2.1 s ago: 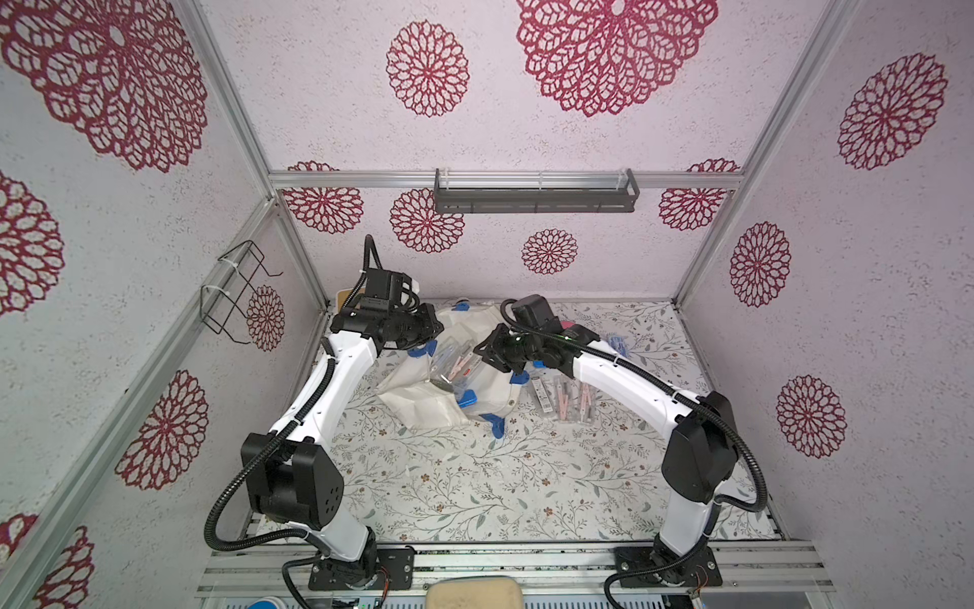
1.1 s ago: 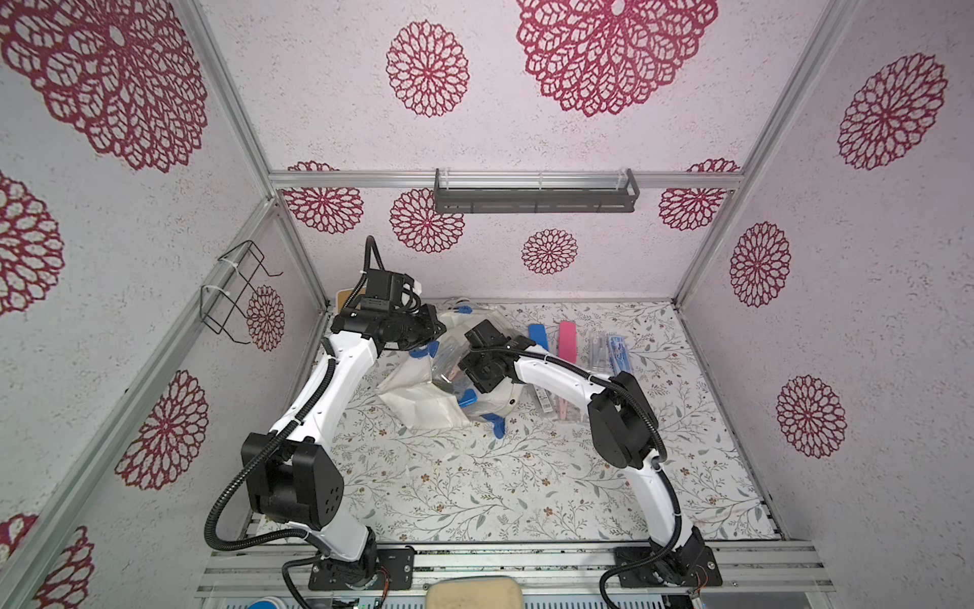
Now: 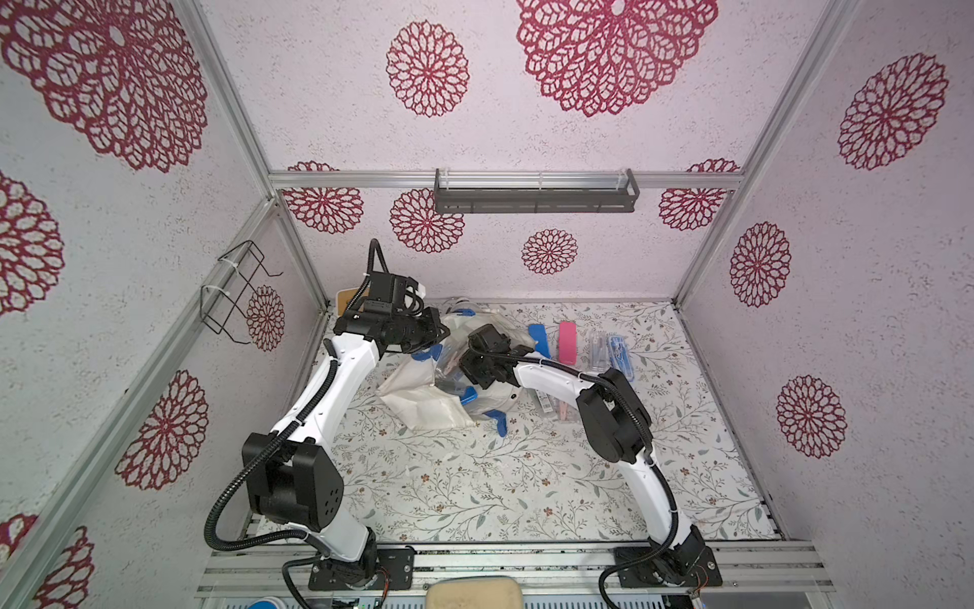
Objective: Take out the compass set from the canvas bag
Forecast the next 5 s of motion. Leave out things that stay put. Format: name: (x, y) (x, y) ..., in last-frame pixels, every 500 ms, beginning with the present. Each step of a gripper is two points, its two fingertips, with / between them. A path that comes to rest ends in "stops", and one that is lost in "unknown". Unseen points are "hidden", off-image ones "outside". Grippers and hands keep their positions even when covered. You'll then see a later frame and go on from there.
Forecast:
small clear case with blue compass: (452, 378) (457, 374) (476, 368) (540, 369) (603, 370) (626, 403) (626, 405) (612, 407) stops
robot's right gripper: (462, 366)/(466, 370) (459, 367)/(464, 371) (471, 363)/(476, 366) (512, 343)/(516, 346) (598, 369)/(603, 372) (621, 406)/(628, 407) (621, 406)/(628, 406) (602, 408)/(619, 409) (528, 346)/(539, 351) (470, 372)/(477, 381) (464, 363)/(472, 375)

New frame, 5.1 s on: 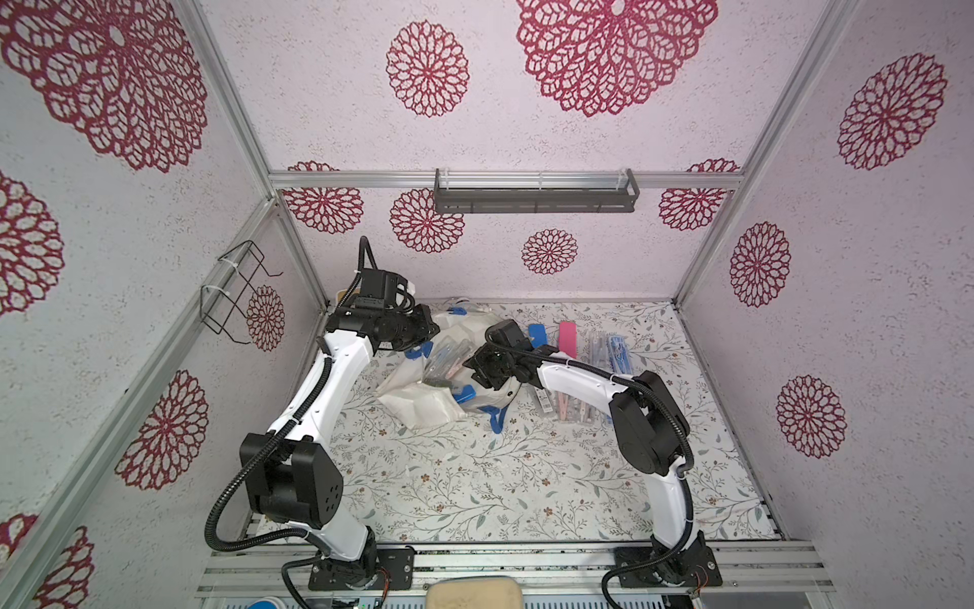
robot's left gripper: (436, 330)/(438, 329) (439, 331)/(440, 330) (444, 333)/(446, 333) (444, 334)/(446, 333) (453, 341)/(455, 340) (456, 347)/(458, 346) (454, 347)/(456, 346) (451, 341)/(453, 340) (444, 331)/(445, 330) (446, 329)/(448, 328) (459, 336)/(461, 335)
robot's right gripper: (465, 363)/(473, 374) (467, 365)/(477, 376) (471, 368)/(479, 379) (454, 371)/(458, 376) (455, 368)/(466, 383) (461, 364)/(469, 378) (461, 369)/(464, 375) (472, 355)/(476, 362) (433, 380)/(438, 389) (406, 386)/(412, 397) (434, 391)/(442, 409)

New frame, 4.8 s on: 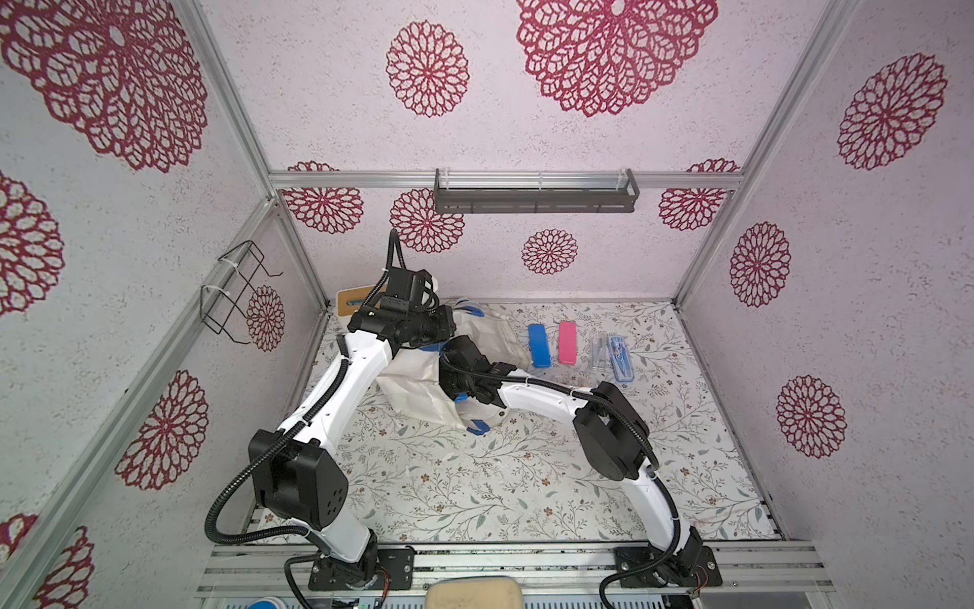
clear case with green compass: hidden hidden (457, 379) (458, 381) (458, 381) (470, 381) (519, 392) (577, 407) (597, 464) stops
robot's right gripper: (407, 380)/(414, 396) (466, 375)/(473, 393) (456, 363)/(464, 381) (454, 365)/(461, 382) (454, 367)/(461, 381) (467, 364)/(476, 377) (511, 339)/(523, 349) (564, 393)/(580, 400) (584, 459)/(602, 464) (594, 455)/(613, 458) (583, 424)/(603, 428)

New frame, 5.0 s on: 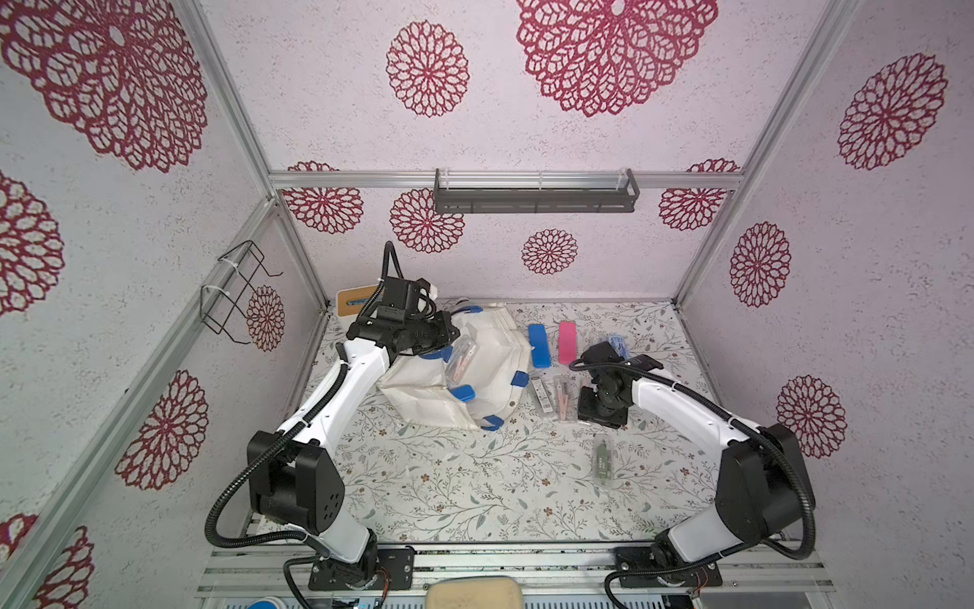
robot's left gripper: (457, 334)/(459, 333) (458, 336)/(460, 335) (462, 344)/(464, 343) (470, 350)/(471, 350) (469, 352)/(471, 351) (470, 351)/(471, 351) (468, 354)/(470, 353) (469, 354)/(470, 354) (469, 353)/(470, 353) (467, 352)/(468, 351) (458, 341)/(459, 340)
robot's right gripper: (580, 419)/(599, 423) (489, 368)/(499, 377) (460, 380)/(470, 397) (462, 379)/(471, 398) (463, 383)/(471, 400) (469, 393)/(480, 411) (461, 390)/(466, 401) (462, 384)/(467, 394) (459, 375)/(463, 385) (462, 382)/(464, 387) (486, 361)/(490, 365)

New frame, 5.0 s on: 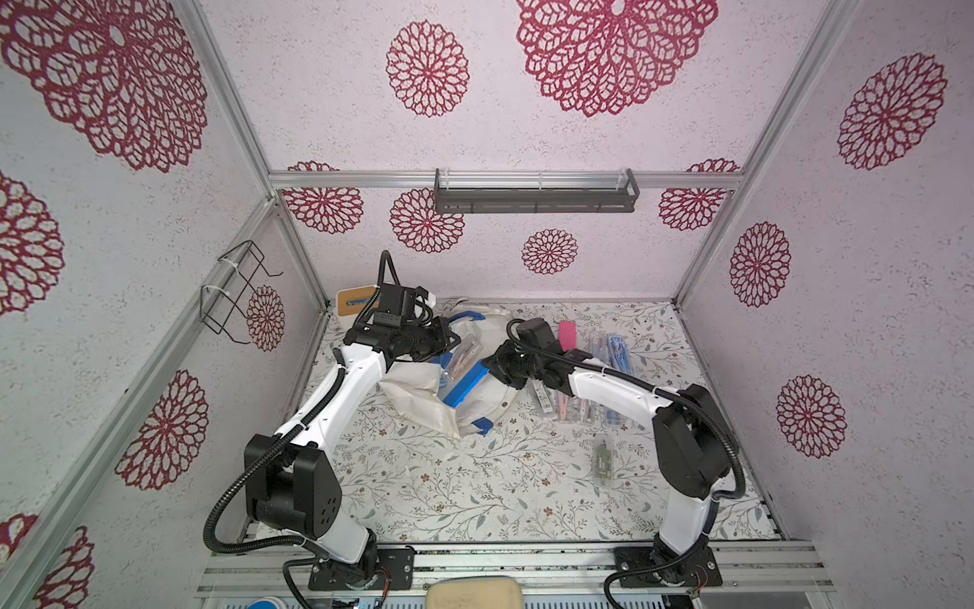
solid blue compass case: (466, 385) (541, 388) (569, 448) (583, 463) stops
robot's right gripper: (483, 363)/(487, 368) (558, 346)/(562, 349) (571, 428)/(577, 431) (583, 436)/(590, 438) (574, 435)/(589, 437) (561, 422)/(580, 426) (514, 371)/(525, 378) (452, 367)/(462, 378) (464, 367)/(474, 383) (464, 362)/(473, 378) (458, 354)/(460, 359)

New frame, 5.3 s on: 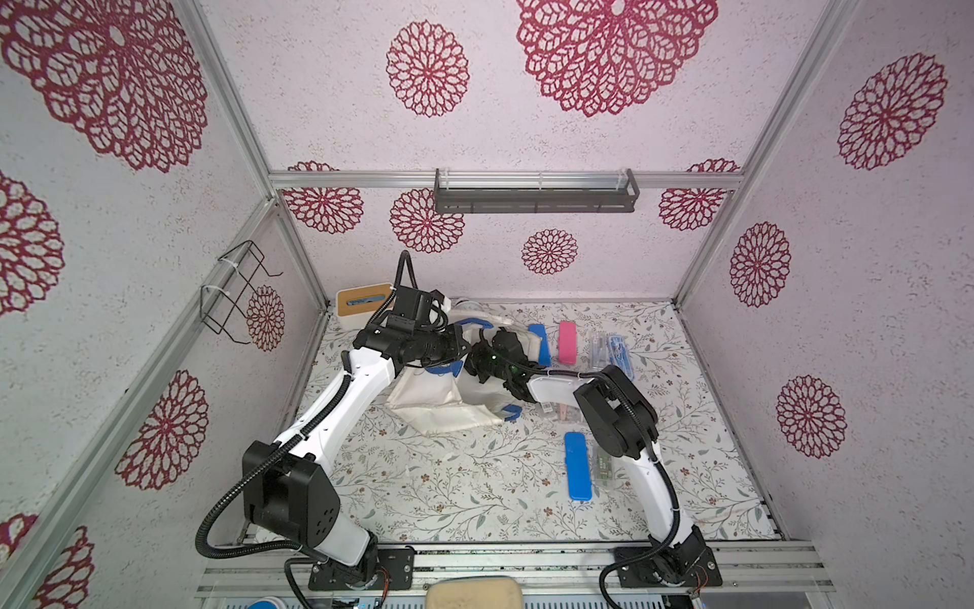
robot's left gripper: (469, 349)/(471, 349) (458, 348)/(460, 347) (457, 350)/(459, 350) (476, 353)/(478, 353) (487, 356)/(489, 355) (475, 350)/(477, 349) (462, 346)/(464, 346) (458, 345)/(460, 345) (435, 343)/(450, 340) (429, 345)/(448, 342) (439, 346)/(442, 346)
robot's right gripper: (456, 351)/(457, 354) (467, 355)/(468, 358) (474, 363)/(481, 377) (476, 370)/(486, 387) (477, 373)/(484, 386) (477, 375)/(481, 381) (486, 354)/(489, 360) (493, 352)/(498, 359) (461, 387)/(467, 393) stops

